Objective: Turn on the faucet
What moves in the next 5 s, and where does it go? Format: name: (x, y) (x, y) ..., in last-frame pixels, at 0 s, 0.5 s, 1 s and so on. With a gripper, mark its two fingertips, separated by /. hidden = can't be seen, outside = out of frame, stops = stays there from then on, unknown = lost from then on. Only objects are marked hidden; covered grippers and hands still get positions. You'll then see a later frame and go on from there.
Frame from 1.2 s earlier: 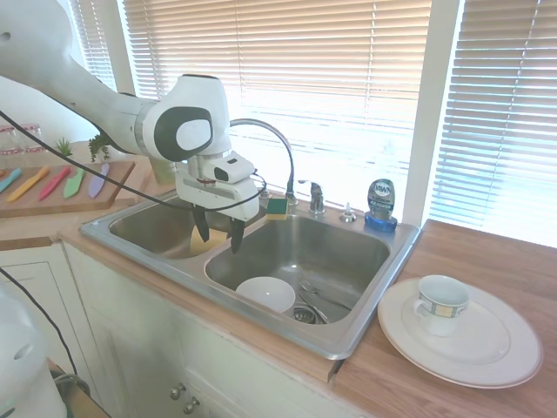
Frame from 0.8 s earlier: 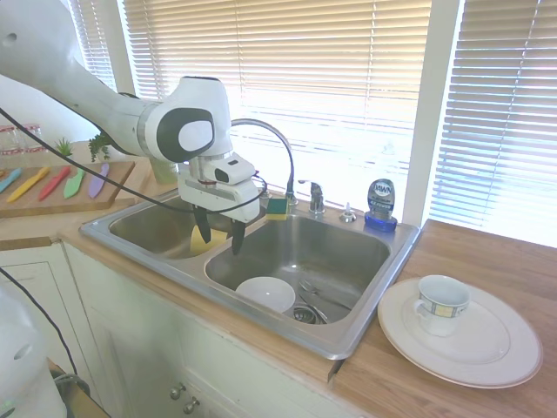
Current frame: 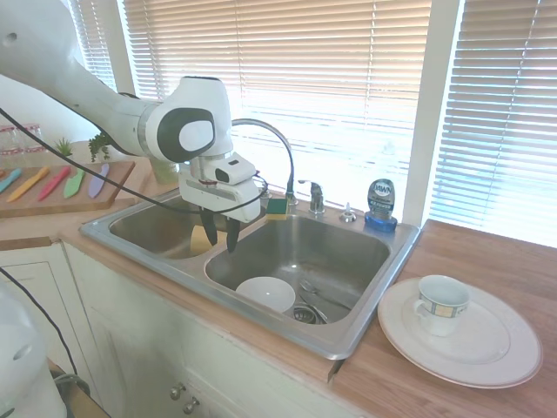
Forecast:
gripper: (233, 252)/(214, 244) (232, 250)/(224, 247) (233, 243)/(233, 243) (259, 220)/(259, 220) (284, 210)/(284, 210) (298, 201)/(298, 201) (306, 190)/(306, 190) (305, 181)/(305, 181) (306, 179)/(306, 179) (307, 183)/(307, 183) (296, 212)/(296, 212)

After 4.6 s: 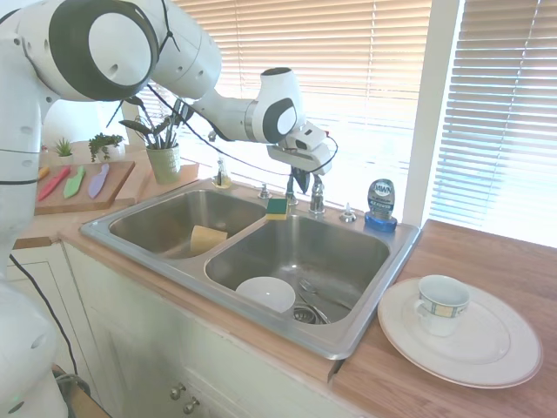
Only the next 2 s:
gripper: (305, 190)/(305, 190) (294, 215)/(294, 215) (276, 230)/(276, 230) (244, 243)/(244, 243) (231, 251)/(231, 251)

